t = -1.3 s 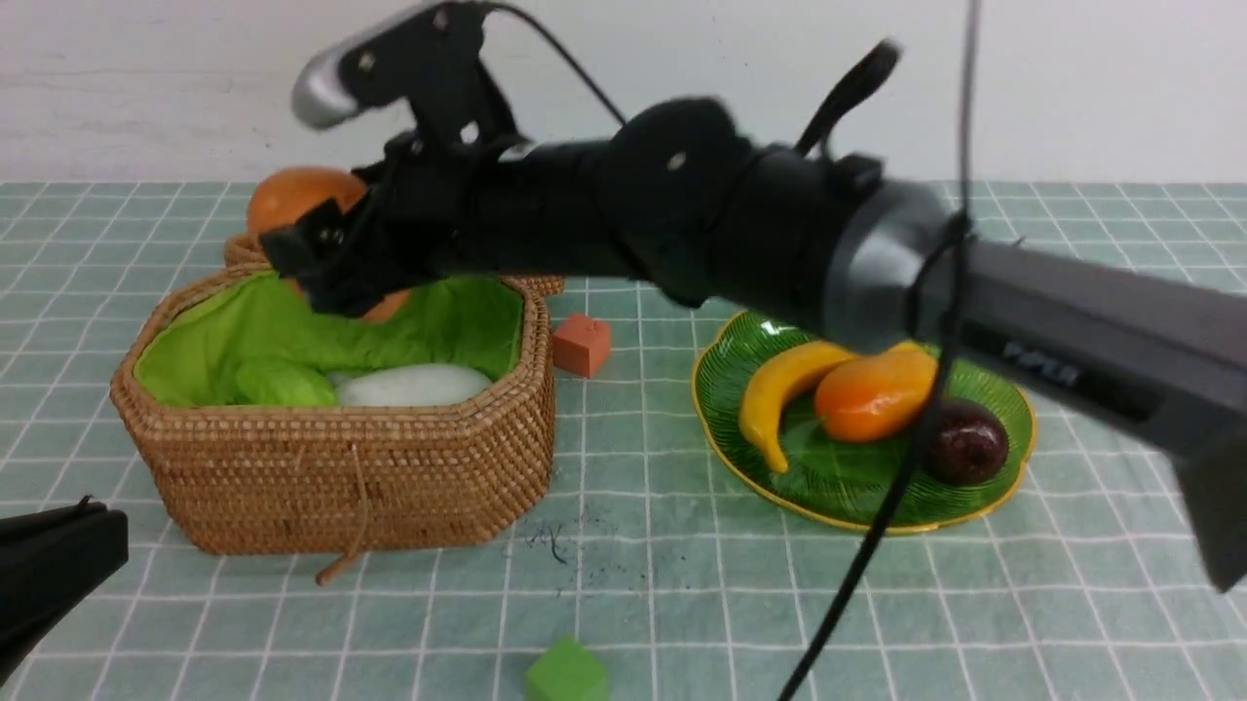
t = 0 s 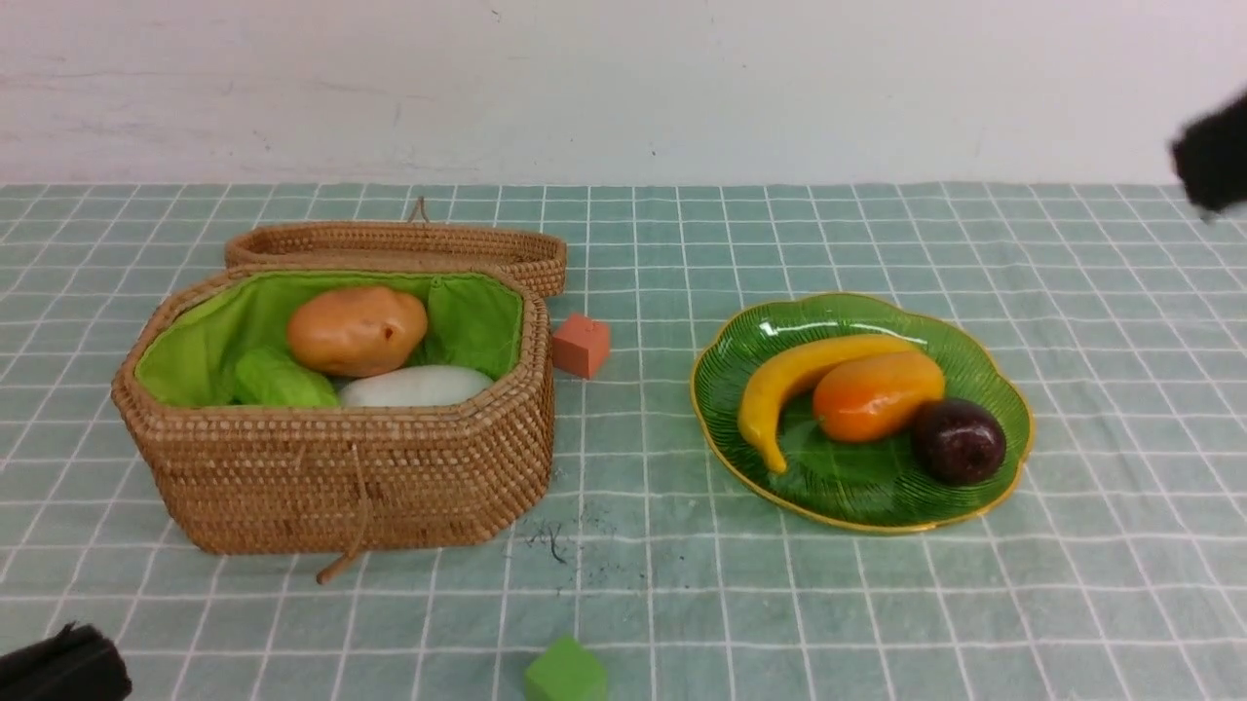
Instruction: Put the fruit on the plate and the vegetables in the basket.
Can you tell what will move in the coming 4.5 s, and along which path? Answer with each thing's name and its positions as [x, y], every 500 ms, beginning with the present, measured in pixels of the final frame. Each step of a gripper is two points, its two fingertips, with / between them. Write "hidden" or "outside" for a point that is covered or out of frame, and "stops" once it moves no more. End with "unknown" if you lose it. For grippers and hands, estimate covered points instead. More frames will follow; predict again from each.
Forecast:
robot's left gripper: [106, 661]/[106, 661] [108, 680]/[108, 680] [110, 683]/[110, 683] [109, 682]/[111, 684] [109, 682]/[112, 685] [109, 682]/[113, 685] [5, 560]/[10, 561] outside outside outside
robot's right gripper: [1215, 201]/[1216, 201] outside outside outside outside stops

